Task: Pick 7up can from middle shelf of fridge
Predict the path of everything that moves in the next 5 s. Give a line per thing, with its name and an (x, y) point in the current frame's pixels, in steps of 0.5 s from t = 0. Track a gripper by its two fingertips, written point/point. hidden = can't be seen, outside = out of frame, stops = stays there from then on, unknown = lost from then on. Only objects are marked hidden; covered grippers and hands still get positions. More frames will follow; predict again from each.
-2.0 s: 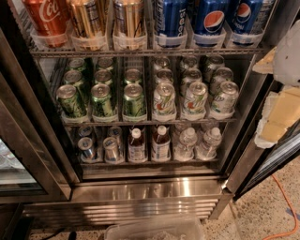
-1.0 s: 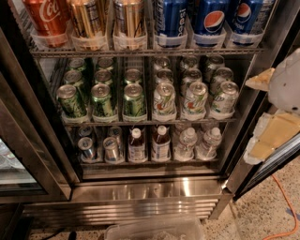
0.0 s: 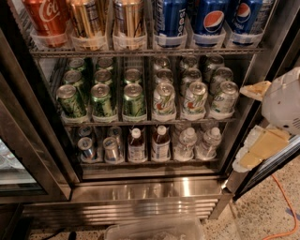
robot gripper with yellow fingers: (235, 169)/(240, 90) (219, 173)/(233, 99) (203, 171)/(226, 102) (200, 170)/(227, 103) (189, 166)/(224, 105) (179, 154)/(223, 99) (174, 149)/(222, 96) (170, 143)/(223, 96) (165, 133)/(224, 96) (165, 132)/(223, 100) (166, 131)/(221, 104)

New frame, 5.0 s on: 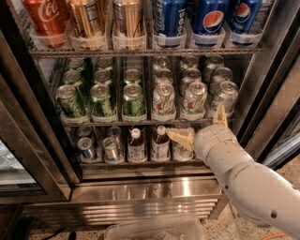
robot gripper with yellow fingers: (166, 131)/(221, 104) (171, 125)/(218, 102) (175, 119)/(216, 101) (176, 116)/(217, 100) (172, 120)/(223, 99) (170, 121)/(226, 98) (173, 117)/(221, 98) (179, 112)/(218, 98) (180, 111)/(217, 98) (180, 109)/(215, 97) (179, 105)/(211, 94)

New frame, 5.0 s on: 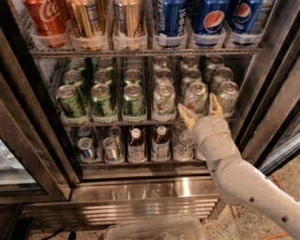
white 7up can: (195, 98) (195, 98) (195, 98) (195, 98) (195, 98) (195, 97) (194, 94) (195, 87) (198, 91) (200, 98) (198, 112)
white 7up can: (190, 83) (190, 83) (190, 83) (190, 83) (190, 83) (190, 83) (190, 83) (190, 83) (190, 82) (191, 84) (193, 93)
white 7up can: (188, 71) (188, 71) (188, 71) (188, 71) (188, 71) (188, 71) (188, 71) (188, 70) (188, 70) (188, 71) (190, 78)
robot gripper with yellow fingers: (179, 105)/(211, 94) (178, 101)/(210, 92) (178, 100)/(210, 91) (180, 99)/(209, 92) (180, 98)/(208, 92) (180, 98)/(208, 91) (179, 95)/(207, 86) (180, 90)/(208, 79) (183, 94)/(213, 82) (185, 102)/(215, 87) (183, 118)/(213, 100)

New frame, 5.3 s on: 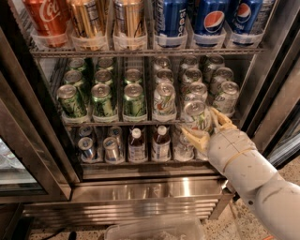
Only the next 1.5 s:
white 7up can: (197, 121) (183, 123) (169, 126) (160, 127)
robot gripper with yellow fingers: (181, 128)/(211, 108) (168, 131)/(196, 110) (155, 135)/(182, 112) (147, 137)/(172, 114)

